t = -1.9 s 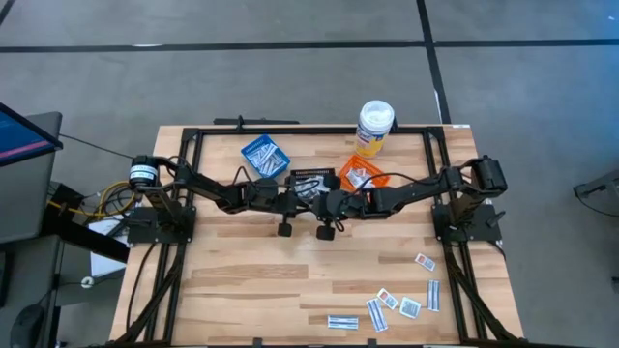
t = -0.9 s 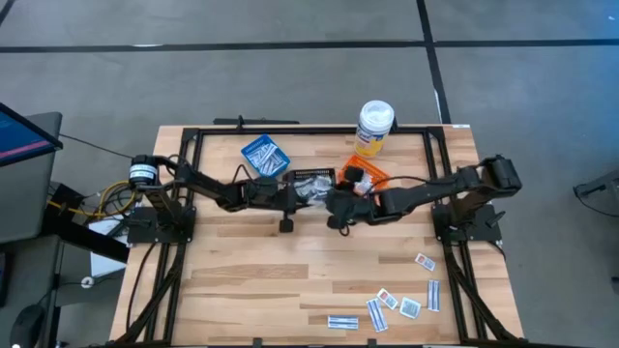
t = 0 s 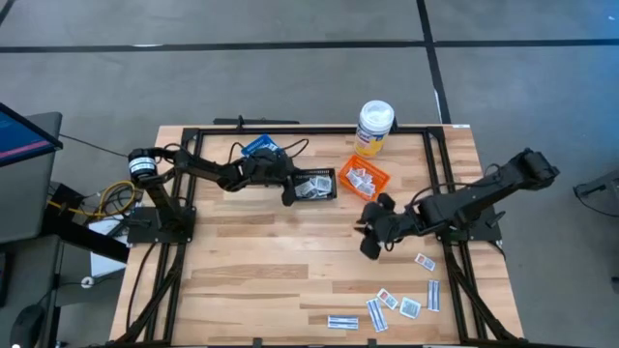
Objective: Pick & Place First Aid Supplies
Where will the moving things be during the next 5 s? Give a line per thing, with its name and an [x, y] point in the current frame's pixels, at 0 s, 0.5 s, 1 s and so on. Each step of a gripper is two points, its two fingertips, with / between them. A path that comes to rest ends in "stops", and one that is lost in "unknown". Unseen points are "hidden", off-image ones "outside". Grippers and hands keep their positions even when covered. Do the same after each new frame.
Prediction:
small red-marked bandage packet: [425, 262] [425, 262] [425, 262] [425, 262] [424, 263] [424, 263] hidden hidden hidden hidden [360, 174]
robot's right gripper: [355, 226]/[357, 220] [345, 253]/[345, 245] [417, 260]/[423, 251] [426, 262]/[431, 255] [428, 261]/[430, 259] [409, 258]/[410, 258] [367, 186]/[367, 186] [367, 170]/[371, 165] [360, 211]/[363, 203] [378, 273]/[381, 265] [390, 301]/[393, 293]

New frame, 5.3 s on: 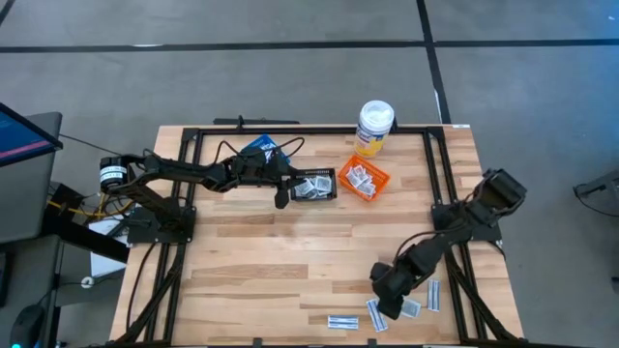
small red-marked bandage packet: hidden hidden [365, 280] hidden hidden hidden hidden hidden hidden [357, 175] [357, 175]
robot's right gripper: [390, 302]/[393, 295] [387, 298]/[389, 295] [385, 293]/[385, 293] [368, 279]/[369, 277] [355, 274]/[357, 263] [358, 272]/[360, 260] [359, 260]/[359, 259] [363, 216]/[363, 216] [369, 174]/[371, 171] [381, 217]/[385, 211] [411, 260]/[415, 253]

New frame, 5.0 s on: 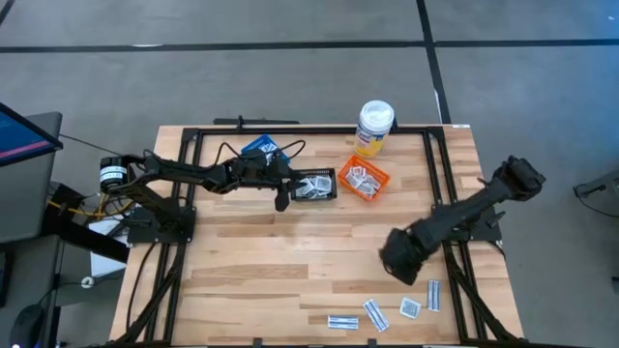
long blue-striped bandage packet: [433, 295] [433, 295] [433, 297] [410, 299] [379, 270] [334, 215] [318, 209] [316, 208] stops
square wipe packet: [410, 307] [410, 307] [410, 307] [394, 303] [379, 298] stops
robot's left gripper: [306, 178]/[307, 184] [307, 182]/[307, 188] [307, 183]/[308, 190] [307, 183]/[308, 190] [309, 188]/[309, 195] [313, 202]/[313, 210] [314, 198]/[314, 208] [313, 202]/[313, 210] [313, 206]/[313, 206] [313, 209]/[313, 209] [313, 214]/[313, 214]
robot's right gripper: [411, 260]/[415, 253] [431, 291]/[435, 284] [431, 290]/[438, 279] [438, 296]/[438, 295] [384, 259]/[384, 258] [334, 205]/[334, 205] [325, 208]/[325, 208] [322, 204]/[322, 204] [319, 204]/[320, 202] [313, 218]/[315, 207] [317, 211]/[319, 202]

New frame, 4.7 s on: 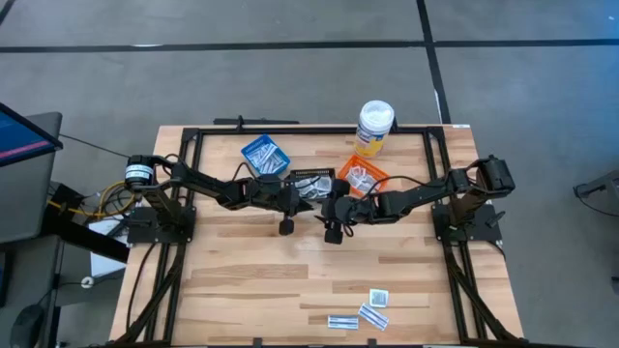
long blue-striped bandage packet: [313, 205] [313, 206] [315, 206] [315, 205] [297, 196] [285, 181] [272, 166] [265, 157] stops
robot's left gripper: [313, 209]/[313, 209] [313, 213]/[313, 214] [313, 208]/[313, 208] [313, 208]/[313, 208] [305, 197]/[305, 198] [269, 151]/[269, 151] [266, 159]/[267, 160] [260, 147]/[263, 151] [296, 188]/[297, 193] [299, 208]/[299, 214] [299, 212]/[299, 218]
robot's right gripper: [315, 215]/[317, 203] [316, 214]/[318, 205] [319, 210]/[319, 209] [323, 210]/[324, 208] [322, 211]/[325, 204] [322, 211]/[325, 202] [322, 211]/[324, 203] [322, 211]/[324, 203] [321, 208]/[324, 201] [325, 232]/[326, 225] [371, 292]/[374, 281]

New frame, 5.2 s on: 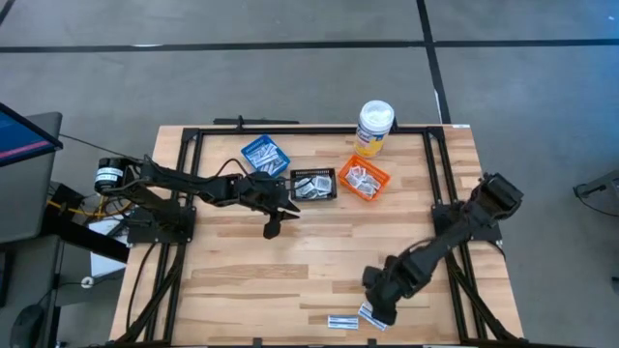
square wipe packet: hidden hidden hidden [342, 225] [329, 198] [323, 188] [322, 187] [321, 190] [321, 196] [322, 203] [321, 206]
robot's left gripper: [299, 212]/[299, 218] [300, 212]/[299, 217] [300, 212]/[299, 217] [301, 211]/[300, 217] [310, 197]/[310, 203] [314, 187]/[315, 192] [317, 185]/[318, 190] [318, 191]/[318, 191] [316, 200]/[316, 200] [315, 215]/[315, 215] [315, 215]/[315, 215]
robot's right gripper: [379, 304]/[383, 289] [382, 304]/[385, 287] [379, 297]/[379, 291] [367, 272]/[367, 270] [330, 191]/[331, 190] [327, 185]/[328, 184] [325, 185]/[326, 184] [323, 186]/[325, 183] [324, 204]/[328, 195] [315, 219]/[316, 209] [319, 217]/[319, 215]

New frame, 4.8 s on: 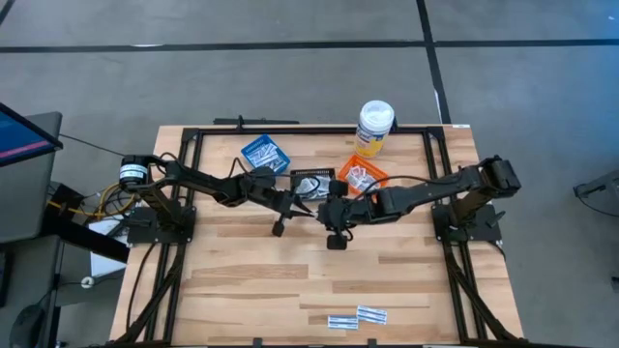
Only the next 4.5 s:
robot's right gripper: [317, 217]/[317, 211] [321, 217]/[321, 216] [323, 212]/[323, 212] [325, 213]/[326, 205] [322, 220]/[322, 208] [322, 220]/[321, 216] [327, 218]/[327, 218] [330, 215]/[330, 213] [325, 216]/[325, 210] [326, 215]/[326, 215]

